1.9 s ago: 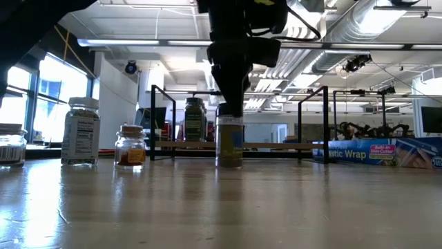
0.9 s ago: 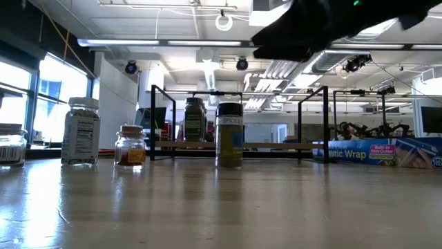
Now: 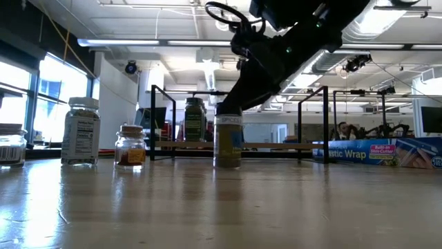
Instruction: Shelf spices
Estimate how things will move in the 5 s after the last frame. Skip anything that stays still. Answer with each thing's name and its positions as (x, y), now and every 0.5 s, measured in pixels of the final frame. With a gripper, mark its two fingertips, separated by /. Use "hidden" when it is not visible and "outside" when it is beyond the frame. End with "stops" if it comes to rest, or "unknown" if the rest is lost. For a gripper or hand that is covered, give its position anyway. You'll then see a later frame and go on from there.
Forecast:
yellow-green spice jar with black cap: (228, 136) (223, 104) (225, 102) (225, 116) (226, 122) (227, 124) (226, 124) (224, 124) stops
robot's right gripper: (220, 110)/(224, 114) (211, 79)/(215, 81) (222, 84)/(228, 88) (218, 104)/(225, 107) (216, 102)/(225, 105) (222, 83)/(230, 85) (240, 126)/(246, 126) (227, 134)/(232, 134) (226, 131)/(231, 131) (225, 128)/(230, 129) (236, 122)/(240, 122)

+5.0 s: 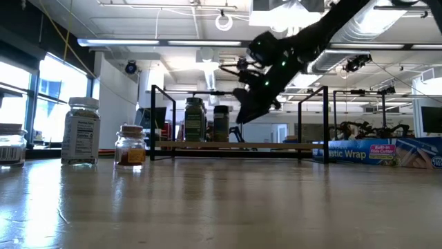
orange spice bottle with black cap: hidden hidden hidden hidden hidden hidden hidden hidden hidden (209, 129) (183, 131)
robot's right gripper: (236, 122)/(240, 122) (343, 25)/(334, 31) outside outside outside outside outside outside (338, 87)/(328, 95) (208, 104)/(209, 109) (254, 59)/(241, 70)

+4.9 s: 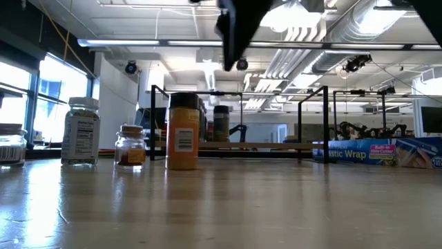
orange spice bottle with black cap: (183, 131) (183, 131) (183, 131) (183, 131) (193, 120) (222, 88) (221, 105) (219, 116) (221, 116) (220, 117) (220, 121)
robot's left gripper: outside (165, 57)/(163, 56) (188, 87)/(183, 75) (191, 102)/(186, 100) (192, 108)/(188, 106) (225, 60)/(229, 56) (218, 95)/(224, 94) (218, 100)/(225, 100) (221, 100)/(227, 100) (220, 100)/(227, 100) (216, 99)/(224, 101)
robot's right gripper: (237, 61)/(229, 71) (335, 67)/(324, 83) (332, 62)/(325, 88) (331, 59)/(322, 85) stops

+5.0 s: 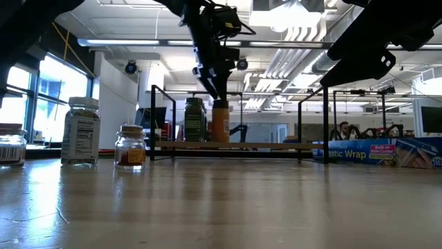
purple-label spice jar: hidden hidden hidden hidden hidden hidden hidden (253, 76) (227, 109) (225, 112) (224, 114)
robot's left gripper: (216, 99)/(224, 101) (219, 94)/(226, 96) (207, 61)/(214, 62) (183, 31)/(191, 29) (151, 32)/(160, 27) (153, 28)/(162, 23) (155, 30)/(165, 24) (142, 30)/(151, 23) (131, 28)/(139, 21) stops
robot's right gripper: (329, 57)/(321, 84) (328, 57)/(321, 84) (364, 10)/(346, 46) outside outside outside (403, 11)/(397, 28) (243, 64)/(246, 68) (229, 96)/(233, 98) (221, 98)/(227, 99) (221, 98)/(228, 101)

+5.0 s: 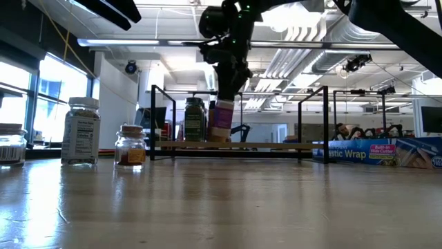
robot's right gripper: (221, 98)/(228, 101) (219, 98)/(227, 101) (215, 78)/(222, 82) (214, 97)/(216, 98) (222, 102)/(224, 102) (220, 95)/(222, 96) (214, 106)/(216, 107) (217, 105)/(219, 106) (217, 104)/(219, 105) (218, 85)/(219, 86) (224, 97)/(225, 97)

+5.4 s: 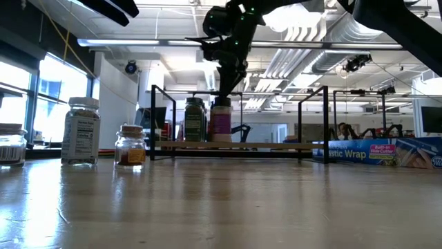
robot's left gripper: (129, 23)/(137, 14) (129, 23)/(137, 14) (129, 23)/(137, 14) (128, 23)/(136, 14) (128, 23)/(136, 14) (128, 23)/(136, 14) (117, 6)/outside outside (118, 1)/outside (121, 5)/outside (122, 5)/outside
robot's right gripper: (222, 100)/(223, 101) (215, 92)/(216, 93) (220, 100)/(222, 100) (221, 87)/(222, 88) (223, 98)/(224, 99) (220, 77)/(220, 78) (266, 34)/(266, 35) (418, 7)/(409, 15) outside outside outside

